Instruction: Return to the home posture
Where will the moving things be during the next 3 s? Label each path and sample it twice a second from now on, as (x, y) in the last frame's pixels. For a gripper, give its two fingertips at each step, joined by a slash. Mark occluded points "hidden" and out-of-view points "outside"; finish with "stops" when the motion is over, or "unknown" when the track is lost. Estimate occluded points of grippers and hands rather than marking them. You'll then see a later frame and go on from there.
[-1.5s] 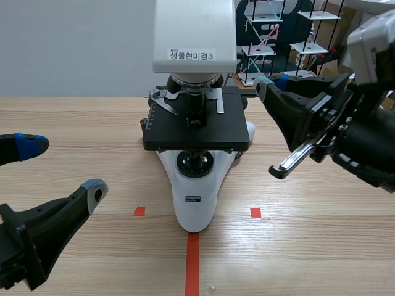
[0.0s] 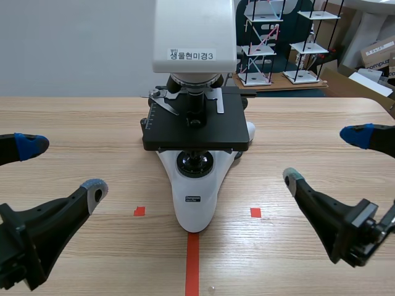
robot's right gripper: (295, 178)/(350, 136) (315, 191)/(374, 145) stops

